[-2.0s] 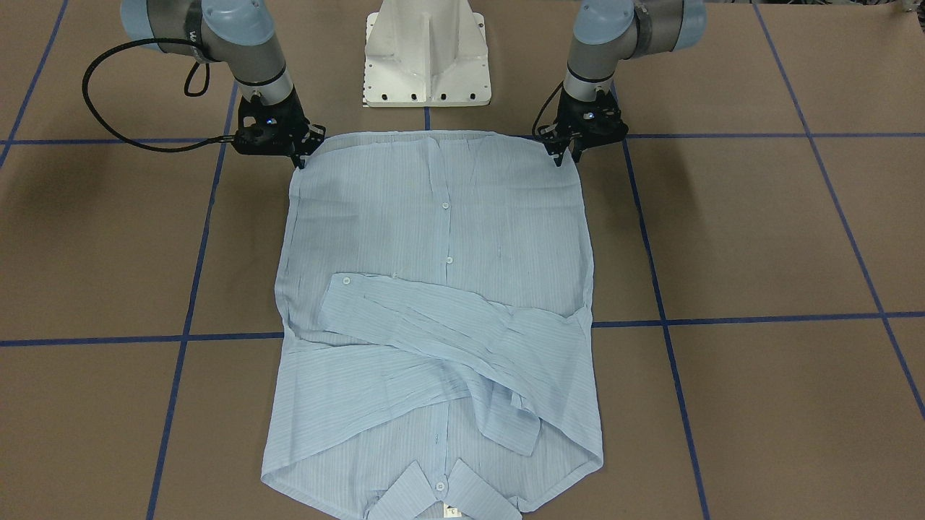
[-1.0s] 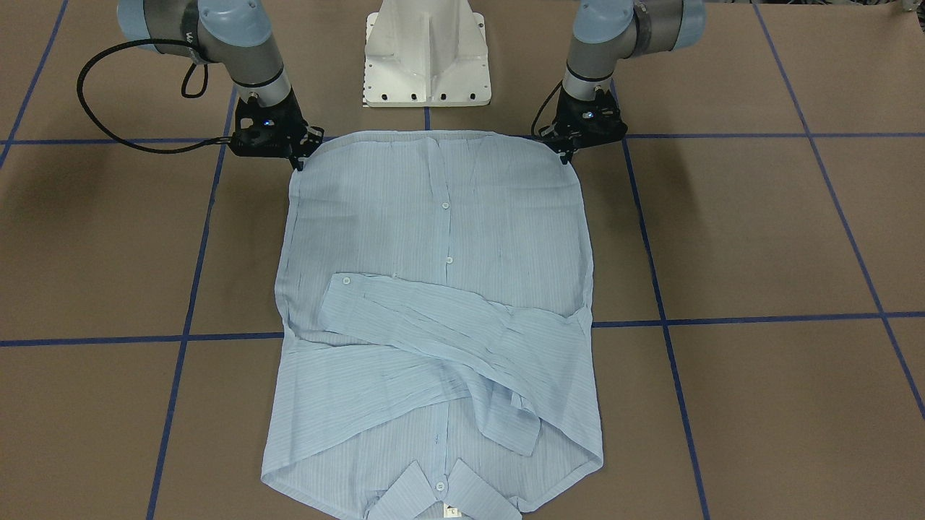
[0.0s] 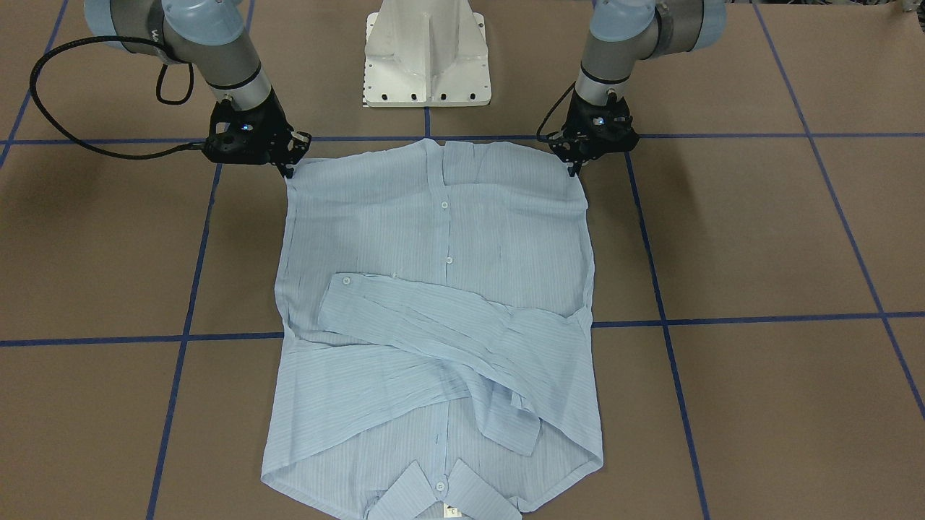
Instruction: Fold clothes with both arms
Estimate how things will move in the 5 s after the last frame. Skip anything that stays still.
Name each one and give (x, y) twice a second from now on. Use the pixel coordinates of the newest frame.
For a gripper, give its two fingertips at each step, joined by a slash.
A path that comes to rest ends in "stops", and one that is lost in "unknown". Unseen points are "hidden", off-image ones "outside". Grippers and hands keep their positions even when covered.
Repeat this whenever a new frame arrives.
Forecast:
light blue button-up shirt: (437, 335) (437, 337) (436, 341) (435, 345) (434, 352) (434, 380) (435, 387) (436, 393) stops
robot's left gripper: (572, 175)/(572, 175) (565, 165)/(564, 165) (564, 161)/(563, 161) (574, 167)/(574, 166) (575, 193)/(574, 193) (598, 272)/(598, 272) (611, 329)/(610, 329) (633, 388)/(633, 388) (628, 414)/(627, 414) (636, 419)/(636, 419) (638, 417)/(636, 417)
robot's right gripper: (289, 175)/(289, 175) (277, 181)/(277, 181) (262, 186)/(262, 186) (250, 190)/(250, 190) (253, 203)/(253, 203) (250, 248)/(250, 248) (244, 310)/(244, 310) (243, 365)/(243, 365) (246, 389)/(246, 389) (248, 415)/(248, 415) (258, 415)/(258, 415)

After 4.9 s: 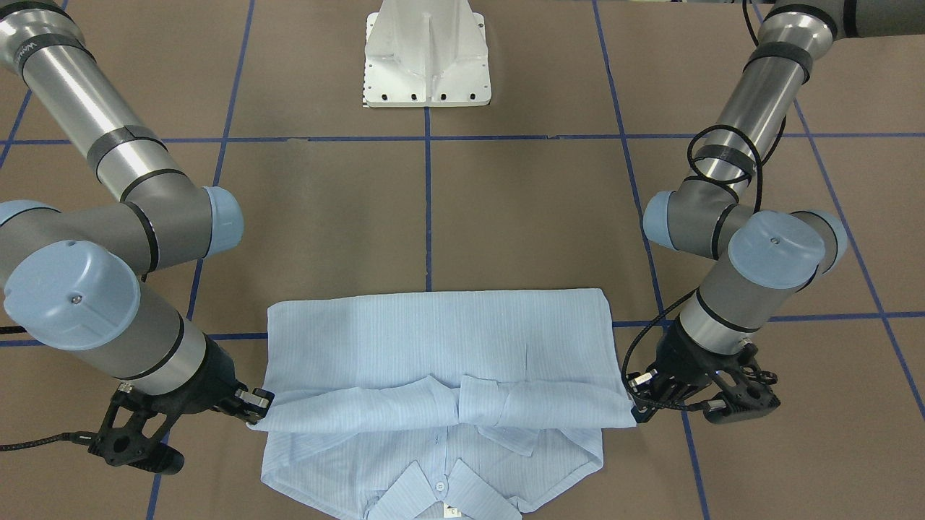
light blue button-up shirt: (437, 399) (438, 399) (438, 399) (438, 399) (438, 399) (438, 399) (433, 395) (420, 385) (382, 348) (343, 294) (331, 269)
robot's left gripper: (637, 418)/(635, 418) (655, 411)/(627, 414) (671, 396)/(622, 399) (667, 388)/(619, 391) (668, 386)/(620, 389) stops
robot's right gripper: (255, 416)/(255, 416) (281, 415)/(253, 410) (292, 382)/(236, 374) (294, 326)/(245, 323) (298, 317)/(258, 315) (295, 315)/(272, 314) (289, 315)/(281, 314) (267, 295)/(267, 295) (228, 231)/(228, 231) (230, 146)/(229, 146) (270, 75)/(270, 75)

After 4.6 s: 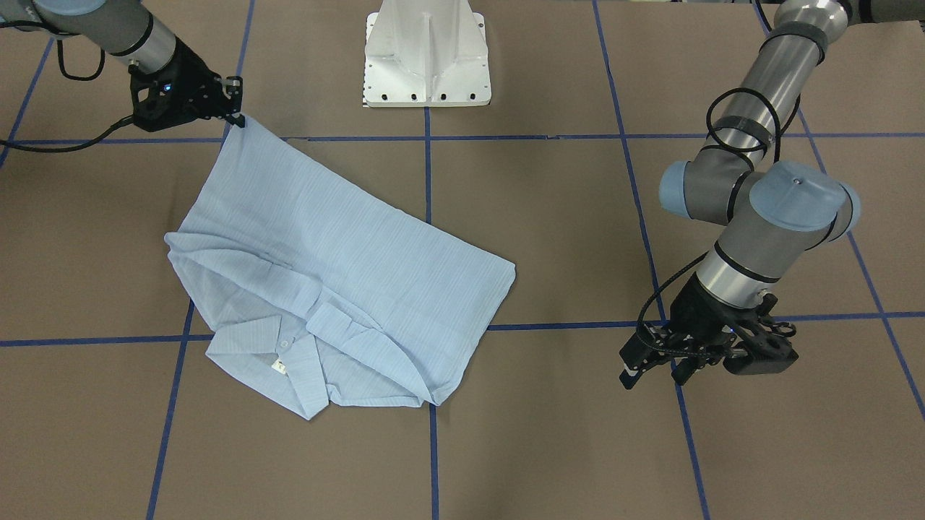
light blue button-up shirt: (334, 282) (330, 265) (325, 249) (321, 232) (321, 231) (321, 231) (321, 231) (321, 231) (321, 231) (338, 247) (366, 273)
robot's left gripper: (673, 382)/(625, 384) (672, 382)/(624, 385) (643, 366)/(594, 365) (552, 281)/(506, 275) (506, 241)/(462, 244) (496, 237)/(456, 243) (496, 241)/(460, 247) (491, 244)/(464, 248) (476, 246)/(476, 246) (511, 287)/(510, 287) (526, 390)/(525, 390)
robot's right gripper: (242, 125)/(242, 125) (271, 68)/(271, 68) (279, 68)/(258, 77) (278, 117)/(232, 133) (264, 152)/(216, 166) (270, 156)/(222, 171) (271, 156)/(223, 172) (270, 156)/(221, 172) (268, 157)/(220, 173) stops

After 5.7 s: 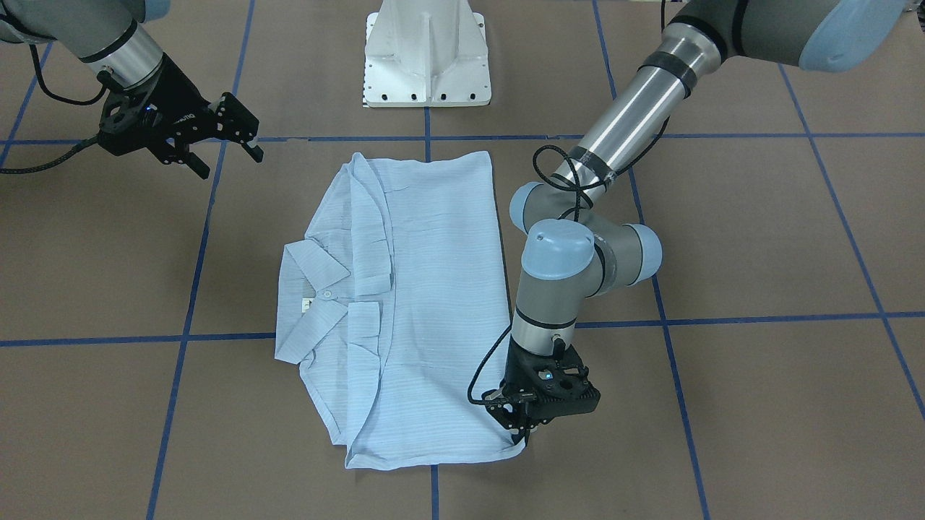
robot's left gripper: (518, 443)/(517, 443) (542, 434)/(497, 437) (593, 347)/(540, 346) (621, 267)/(567, 263) (617, 262)/(563, 257) (614, 263)/(560, 258) (610, 262)/(556, 257) (603, 259)/(549, 254) (590, 255)/(537, 248) (588, 254)/(534, 247) (539, 214)/(491, 207)
robot's right gripper: (260, 161)/(210, 176) (264, 167)/(215, 182) (297, 170)/(246, 182) (375, 168)/(325, 178) (385, 180)/(339, 189) (385, 178)/(340, 188) (378, 181)/(334, 190) (356, 191)/(310, 198) (279, 184)/(228, 189) (292, 187)/(239, 195) (311, 177)/(254, 188)

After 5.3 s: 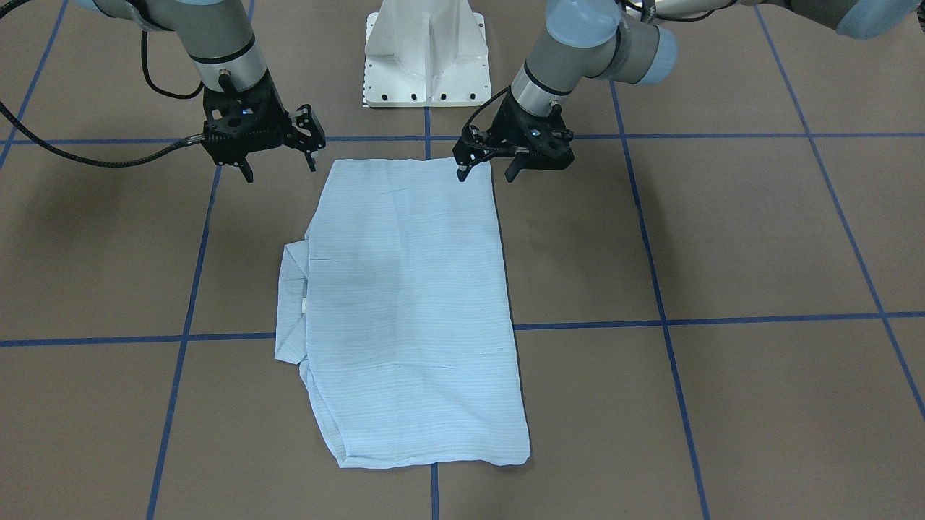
robot's left gripper: (506, 181)/(462, 180) (482, 153)/(442, 156) (485, 154)/(446, 159) (491, 158)/(454, 164) (482, 163)/(461, 167) (479, 165)/(465, 167) (471, 169)/(471, 169) stops
robot's right gripper: (311, 170)/(254, 180) (312, 167)/(255, 176) (313, 167)/(256, 176) (313, 167)/(256, 176) (313, 167)/(256, 176) (314, 166)/(256, 176) (315, 166)/(258, 175) (337, 156)/(285, 157) (364, 160)/(319, 148) (377, 183)/(340, 166) (375, 186)/(339, 167)

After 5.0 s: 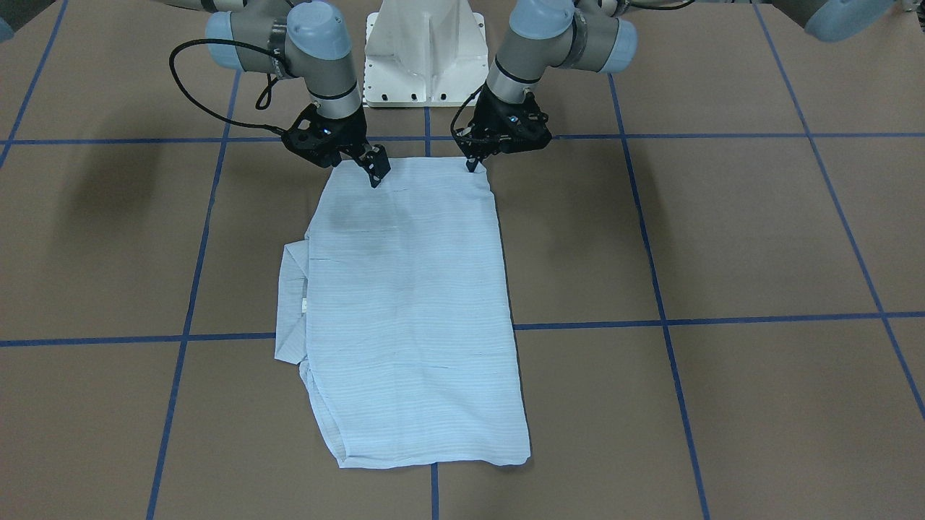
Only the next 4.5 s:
robot's right gripper: (374, 185)/(338, 166) (371, 172)/(334, 153) (374, 168)/(337, 149) (374, 171)/(337, 153) (373, 173)/(336, 154) (372, 175)/(336, 155) (372, 174)/(336, 156) (365, 173)/(343, 162) (359, 171)/(350, 167) (356, 170)/(355, 170)

